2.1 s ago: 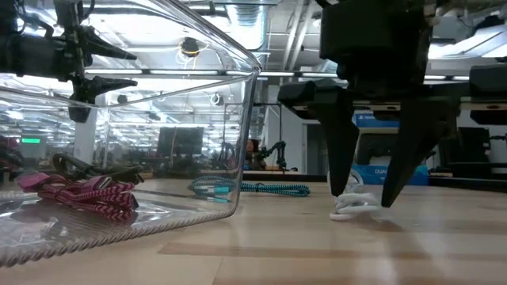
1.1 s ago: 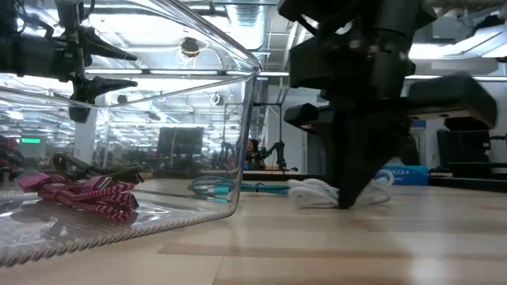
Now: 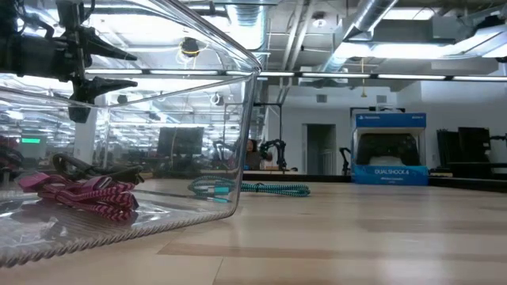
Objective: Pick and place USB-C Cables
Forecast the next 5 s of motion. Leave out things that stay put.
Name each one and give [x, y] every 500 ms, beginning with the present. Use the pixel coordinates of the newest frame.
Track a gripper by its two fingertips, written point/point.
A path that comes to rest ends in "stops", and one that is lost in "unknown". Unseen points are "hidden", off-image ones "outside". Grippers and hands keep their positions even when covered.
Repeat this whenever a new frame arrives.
white coiled cable: hidden [420, 3] [380, 25] [337, 28] hidden hidden [109, 14] [135, 24] [139, 49] [137, 104] [144, 118]
right gripper: outside outside [364, 0]/[368, 3] [319, 0]/[324, 2] outside outside [83, 0]/[90, 0] [104, 2]/[110, 4] [103, 27]/[112, 33] [100, 87]/[109, 95] [108, 101]/[118, 109]

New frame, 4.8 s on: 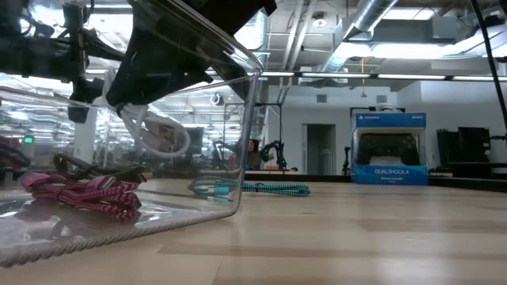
white coiled cable: [143, 117] [145, 120] [140, 155] [144, 161] [145, 163] [142, 169] [139, 173] stops
clear plastic bin: [125, 131] [127, 130] [127, 107] [135, 103] [135, 102] [130, 116] [127, 130] stops
pink braided cable: [82, 192] [85, 192] [61, 159] [71, 146] [84, 150] [91, 173] [93, 192] stops
black coiled cable: [100, 171] [99, 171] [101, 170] [111, 168] [122, 169] [130, 178] [133, 186] stops
right gripper: [108, 100]/[117, 107] [109, 104]/[120, 112] [103, 140]/[112, 146] [98, 146]/[113, 152] [81, 139]/[118, 149] [64, 75]/[109, 78] outside outside [375, 49]/[379, 54] [340, 103]/[344, 107] [282, 147]/[287, 152]

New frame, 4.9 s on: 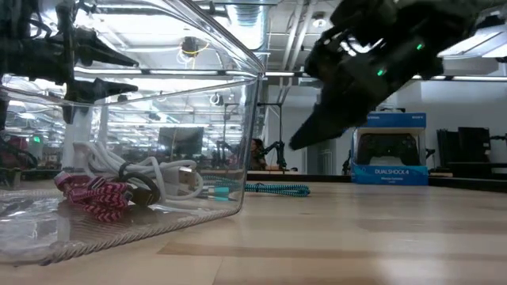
teal braided cable: [249, 188] [249, 188] [249, 188] [250, 188] [254, 174] [265, 127] [273, 38] hidden hidden [359, 17] [316, 15]
right gripper: [289, 144]/[293, 149] [256, 160]/[261, 165] [246, 178]/[250, 185] [241, 190]/[243, 196] [242, 176]/[245, 180] [248, 127]/[250, 131] [260, 38]/[263, 43] outside outside [337, 2]/[341, 6] [288, 1]/[293, 2]

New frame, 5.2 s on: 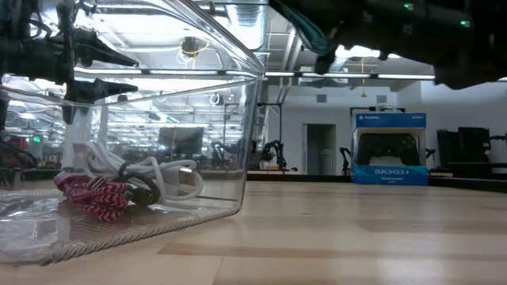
teal braided cable: [295, 14] [239, 2] hidden hidden hidden hidden [96, 11] [89, 31] [82, 52] [90, 79] [94, 109]
right gripper: [264, 0]/[269, 0] outside outside outside outside outside outside outside [33, 59]/[48, 63] [52, 89]/[68, 95] [58, 118]/[76, 126]

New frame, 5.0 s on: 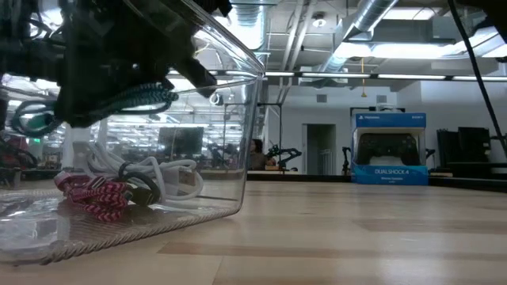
white coiled cable: [139, 173] [139, 173] [143, 173] [146, 173] [149, 173] [144, 173] [143, 176] [133, 176] stops
teal braided cable: [94, 109] [86, 129] [90, 132] [95, 134] [100, 137] [87, 135] [79, 174] [69, 173] stops
clear plastic bin: [127, 130] [125, 130] [126, 128] [127, 126] [128, 124] [124, 129] [122, 129] [116, 128] stops
pink braided cable: [93, 192] [90, 192] [94, 191] [97, 190] [101, 189] [94, 192] [93, 195] [70, 197] [65, 198] stops
black coiled cable: [133, 186] [132, 187] [134, 186] [136, 186] [139, 185] [132, 187] [129, 189] [111, 193] stops
left gripper: [139, 66]/[139, 89] [139, 66]/[139, 89] [139, 66]/[139, 89] [139, 66]/[139, 89] [139, 66]/[139, 89] [139, 66]/[139, 89] [139, 66]/[139, 89] [139, 66]/[139, 89] [137, 57]/[138, 81] [131, 40]/[137, 67] [117, 4]/[132, 34]
right gripper: [58, 118]/[76, 126] [48, 137]/[68, 144] [54, 140]/[74, 146] [61, 144]/[81, 149] [67, 147]/[87, 151] [55, 145]/[75, 150] [32, 140]/[80, 147] [61, 46]/[79, 43] outside outside outside

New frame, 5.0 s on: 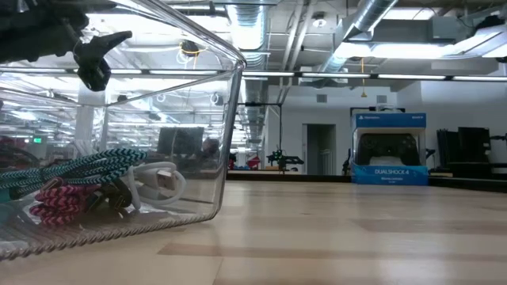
left gripper: [117, 4]/[132, 34] [124, 12]/[135, 42] [127, 30]/[137, 55] [127, 31]/[137, 55] [127, 33]/[137, 57] [127, 45]/[137, 66] [127, 57]/[136, 76] stops
right gripper: outside [424, 0]/[425, 2] [422, 9]/[412, 26] [414, 44]/[406, 59] [420, 45]/[408, 59] [430, 42]/[415, 55] [440, 38]/[422, 52] stops

